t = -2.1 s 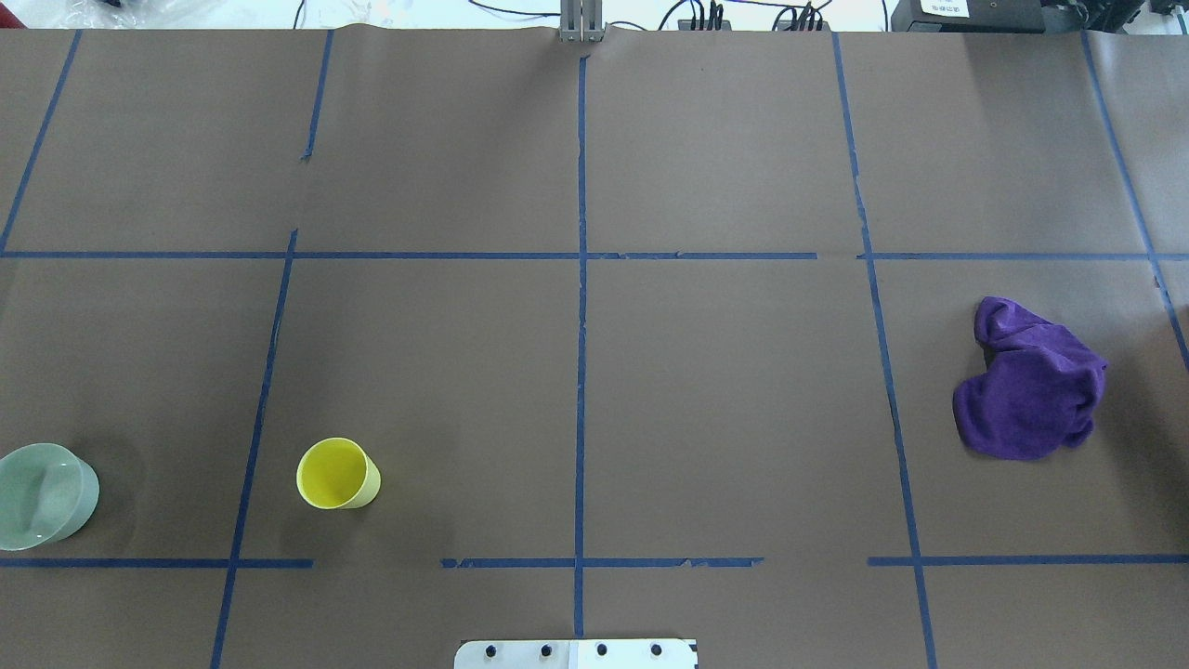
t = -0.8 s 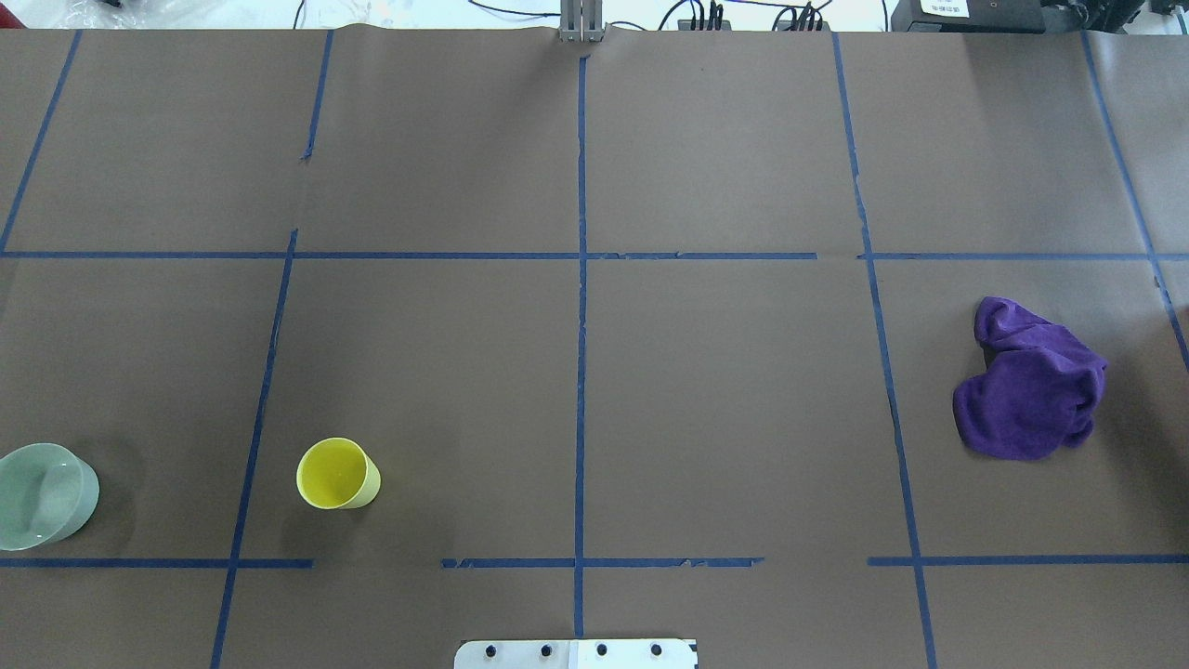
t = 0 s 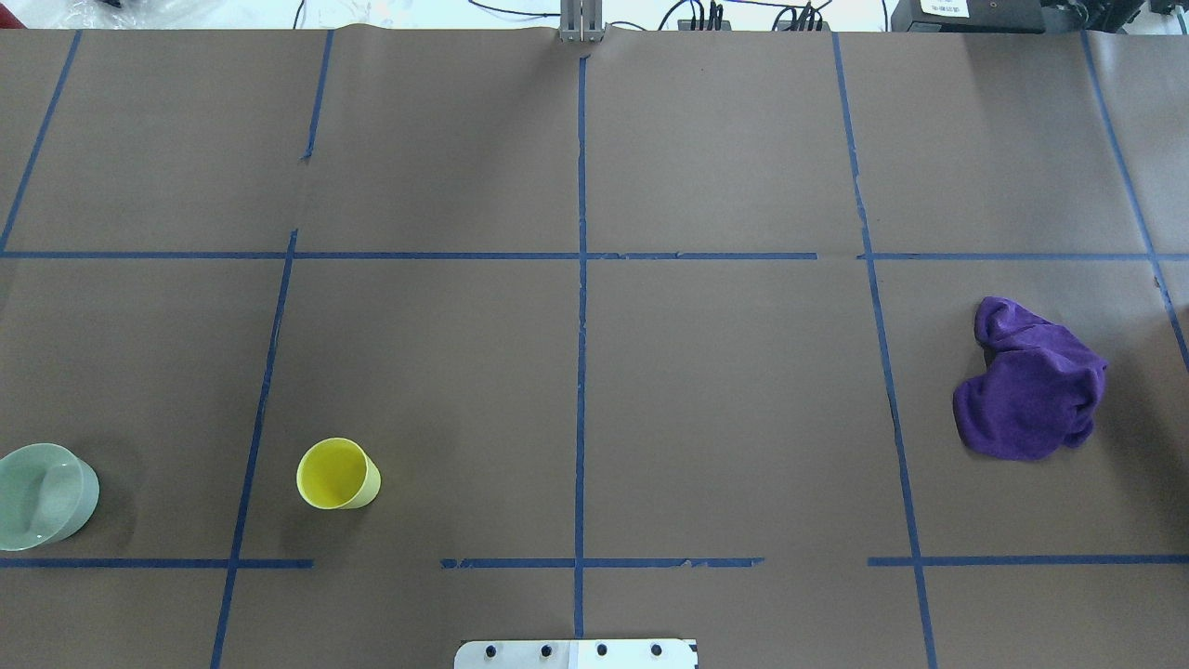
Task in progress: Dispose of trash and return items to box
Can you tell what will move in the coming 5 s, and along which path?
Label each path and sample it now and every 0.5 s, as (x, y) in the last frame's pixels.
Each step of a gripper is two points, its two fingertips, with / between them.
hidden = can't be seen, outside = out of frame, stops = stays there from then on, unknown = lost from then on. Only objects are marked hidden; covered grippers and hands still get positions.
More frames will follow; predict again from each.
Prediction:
yellow cup: (338, 474) (338, 474) (338, 474) (338, 474) (338, 474) (338, 474) (339, 474) (339, 471) (244, 385) (43, 282) hidden
robot's left gripper: outside (112, 303)/(176, 318) (220, 426)/(291, 432) (246, 474)/(316, 475) (274, 462)/(342, 462) (284, 474)/(351, 475) (305, 483)/(365, 485) (333, 483)/(341, 482) (241, 379)/(244, 379) outside outside

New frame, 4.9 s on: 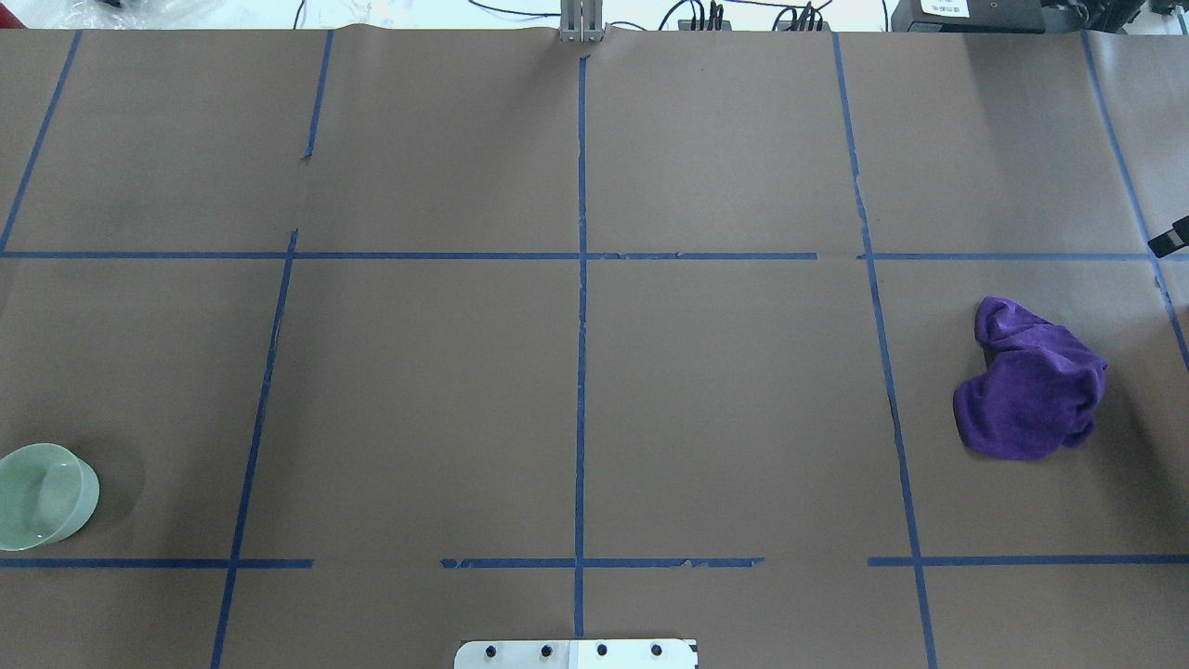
purple cloth: (1029, 381) (1029, 381) (1029, 381) (1029, 381) (1029, 381) (1029, 381) (1029, 381) (1029, 383) (1023, 378) (1059, 352) hidden
robot's right gripper: outside outside outside outside (1180, 247)/outside (1121, 264)/outside (1078, 339)/(1154, 331) (1054, 378)/(1123, 361) (1062, 379)/(1093, 371) (1101, 342)/(1104, 342) outside

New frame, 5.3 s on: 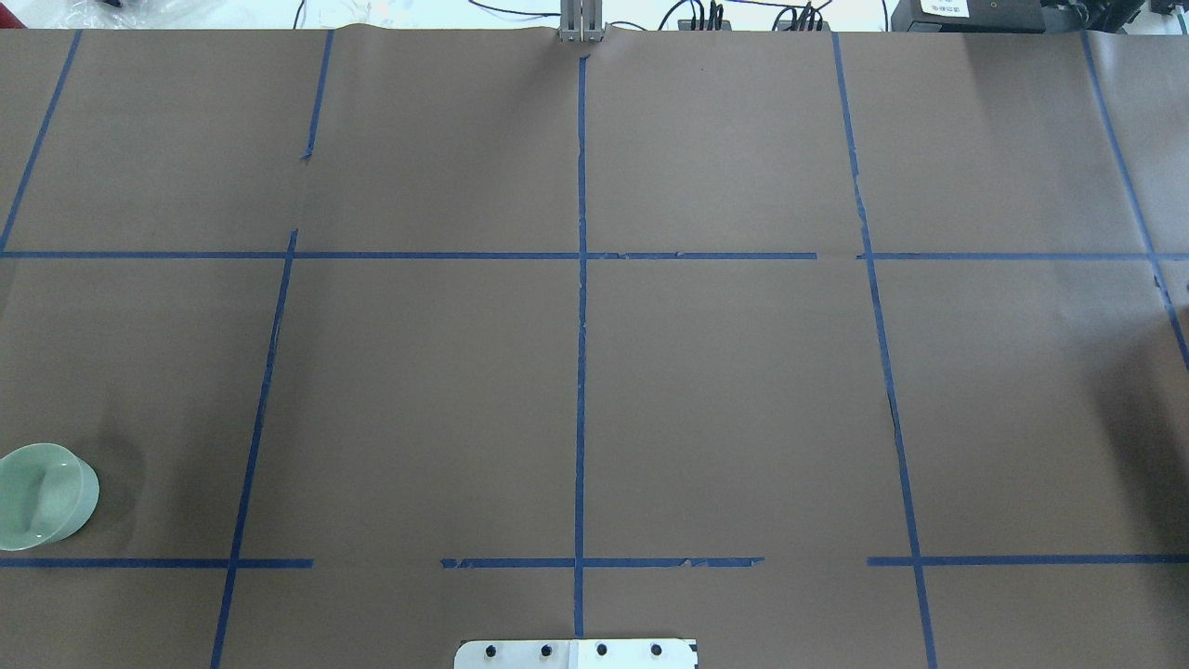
robot's left gripper: outside outside outside outside/(37, 295) (23, 362)/(79, 375) (25, 445)/(84, 456) outside/(54, 480) outside/(59, 499) (20, 505)/(63, 516) (49, 512)/(52, 513) (37, 487)/(39, 488)

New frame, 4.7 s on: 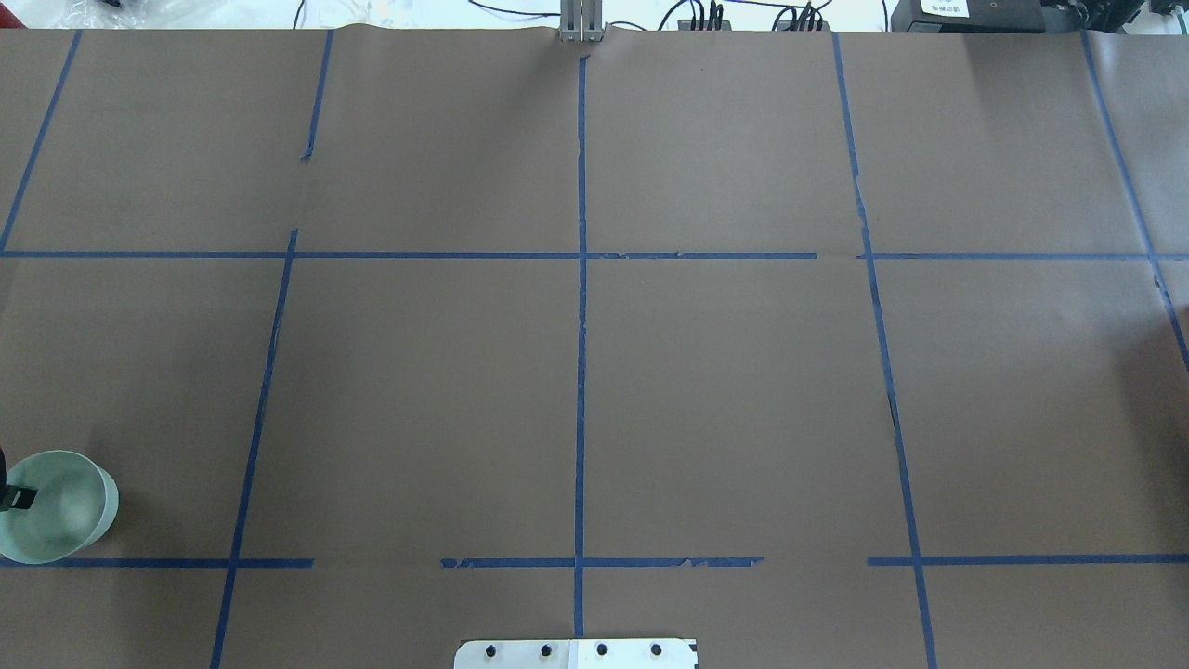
robot's left gripper: (54, 501)/(57, 502) outside outside outside outside outside outside outside outside outside outside

